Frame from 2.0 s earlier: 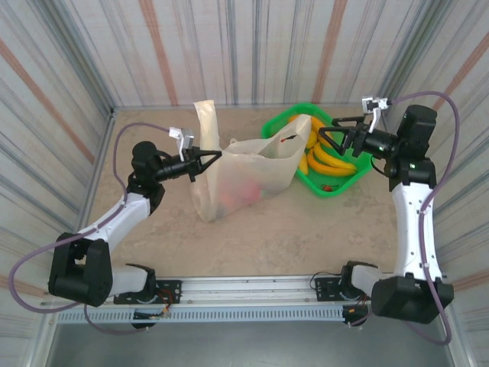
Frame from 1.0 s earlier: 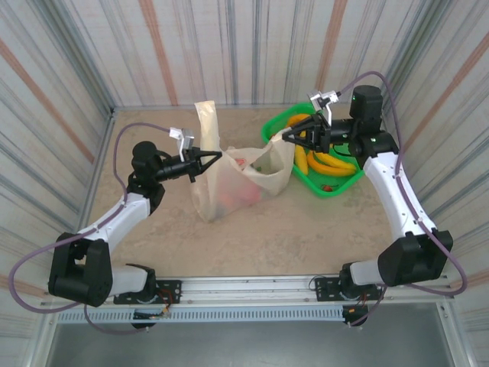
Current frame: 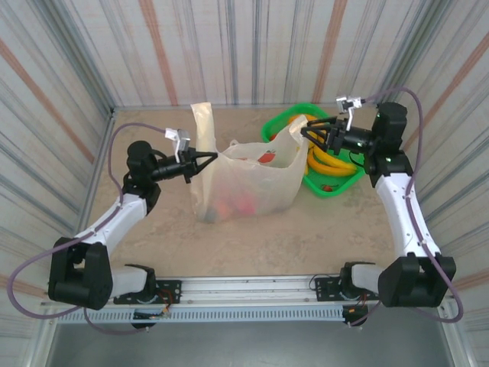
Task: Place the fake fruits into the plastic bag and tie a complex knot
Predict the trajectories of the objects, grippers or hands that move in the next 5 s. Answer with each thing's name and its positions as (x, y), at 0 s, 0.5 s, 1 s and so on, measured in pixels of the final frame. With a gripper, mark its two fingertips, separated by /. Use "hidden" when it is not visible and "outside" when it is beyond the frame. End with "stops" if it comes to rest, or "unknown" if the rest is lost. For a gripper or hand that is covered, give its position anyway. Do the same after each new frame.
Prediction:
translucent plastic bag: (248, 174) (245, 175) (245, 175) (243, 176) (238, 178) (237, 182) (235, 184) stops
robot's left gripper: (216, 155)/(216, 155) (215, 155)/(215, 155) (215, 155)/(215, 155) (217, 157)/(217, 157) (221, 154)/(223, 159) (226, 143)/(229, 159) (229, 144)/(232, 158) (232, 150)/(232, 150) (232, 150)/(232, 150) (232, 150)/(232, 150) (219, 142)/(224, 158)
robot's right gripper: (302, 131)/(306, 125) (312, 154)/(321, 137) (290, 162)/(295, 140) (268, 158)/(269, 137) (253, 156)/(253, 149) (243, 154)/(243, 154) (230, 165)/(230, 165) (226, 173)/(225, 170) (248, 172)/(245, 152) (243, 178)/(241, 168) (242, 171)/(242, 171)

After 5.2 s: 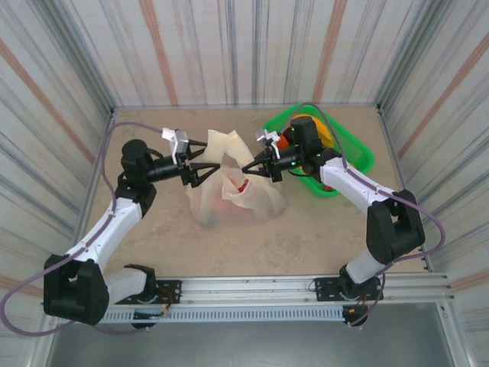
translucent plastic bag: (233, 187) (236, 186) (239, 185) (242, 184) (243, 186) (242, 191) stops
robot's left gripper: (212, 147)/(219, 165) (218, 161)/(220, 166) (223, 176)/(223, 176) (221, 177)/(221, 177) (220, 176)/(220, 176) (232, 184)/(232, 184) (242, 186)/(242, 187) (245, 184)/(245, 184) (247, 182)/(247, 182) (245, 185)/(245, 186) (243, 186)/(243, 186)
robot's right gripper: (242, 171)/(242, 171) (244, 169)/(244, 169) (258, 160)/(258, 160) (272, 158)/(272, 158) (273, 163)/(273, 163) (261, 167)/(261, 167) (258, 170)/(258, 169) (258, 174)/(258, 169) (259, 179)/(259, 168) (264, 180)/(264, 164) (256, 179)/(255, 163)

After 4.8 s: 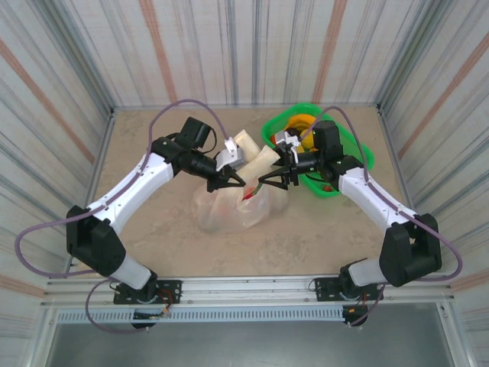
robot's left gripper: (244, 185)/(244, 185) (244, 186)/(244, 186) (241, 183)/(241, 183) (236, 177)/(236, 179) (206, 147)/(213, 159) (221, 132)/(229, 135) (244, 137)/(249, 143) (252, 147)/(254, 157) (250, 152)/(248, 167) (248, 163)/(249, 178) (248, 170)/(249, 178)
robot's right gripper: (259, 180)/(258, 162) (254, 174)/(253, 163) (253, 168)/(253, 168) (251, 164)/(251, 164) (251, 162)/(251, 162) (249, 164)/(249, 164) (248, 165)/(248, 165) (250, 167)/(250, 167) (252, 169)/(252, 169) (251, 165)/(251, 165) (250, 162)/(250, 162)

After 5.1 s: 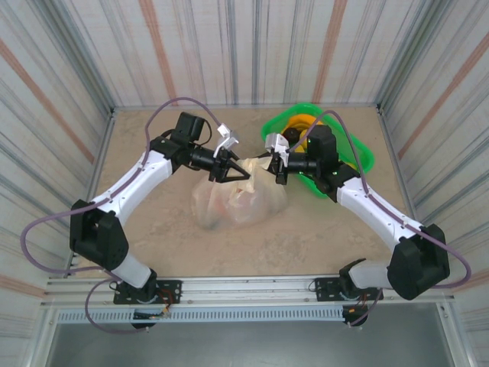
robot's left gripper: (248, 171)/(248, 177) (248, 175)/(248, 175) (246, 176)/(246, 176) (244, 175)/(244, 175) (244, 174)/(244, 174) (244, 174)/(244, 174) (244, 174)/(244, 174) (242, 172)/(243, 175) (232, 157)/(235, 174) (199, 149)/(209, 170) (197, 163)/(207, 182)
robot's right gripper: (250, 162)/(250, 162) (252, 163)/(252, 162) (267, 184)/(272, 158) (260, 181)/(262, 158) (254, 174)/(258, 153) (249, 179)/(250, 165) (247, 177)/(248, 173) (246, 175)/(246, 175) (246, 172)/(246, 172) stops

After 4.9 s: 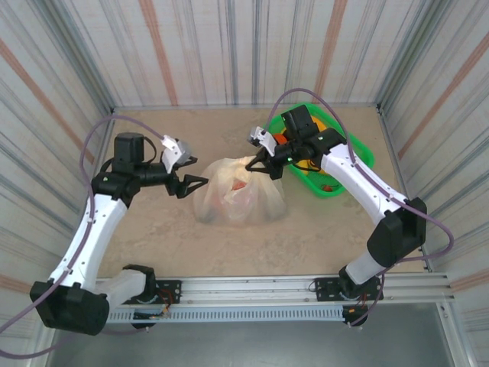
translucent plastic bag: (239, 193) (239, 193) (239, 193) (239, 193) (239, 193) (239, 193) (238, 193) (235, 195) (231, 198) (228, 200) (228, 200)
robot's left gripper: (197, 162)/(207, 181) (206, 166)/(215, 184) (217, 162)/(226, 179) (222, 164)/(227, 174) (225, 167)/(226, 170) (226, 170)/(227, 170) (228, 171)/(228, 171) (228, 171)/(229, 171) (229, 171)/(229, 172) (229, 170)/(230, 172) (225, 168)/(230, 175)
robot's right gripper: (247, 169)/(247, 169) (247, 168)/(247, 168) (247, 169)/(247, 169) (247, 170)/(247, 170) (248, 166)/(248, 166) (251, 160)/(251, 160) (246, 157)/(246, 157) (234, 157)/(234, 157) (224, 160)/(224, 160) (219, 158)/(219, 158) (219, 158)/(219, 158)

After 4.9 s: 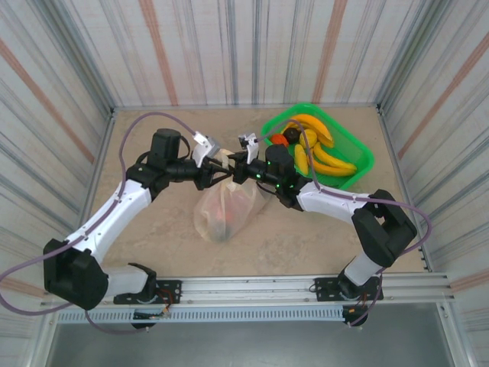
robot's left gripper: (227, 168)/(231, 174) (207, 162)/(216, 175) (181, 158)/(194, 164) (190, 161)/(198, 163) (202, 162)/(208, 164) (210, 165)/(214, 167) (213, 166)/(213, 166) stops
robot's right gripper: (219, 158)/(219, 158) (218, 159)/(218, 159) (217, 160)/(217, 160) (217, 160)/(217, 160) (217, 161)/(217, 161) (217, 161)/(217, 161) (217, 161)/(217, 161) (217, 161)/(217, 161) (216, 163)/(221, 158) (230, 165)/(245, 152) (250, 164)/(266, 152)

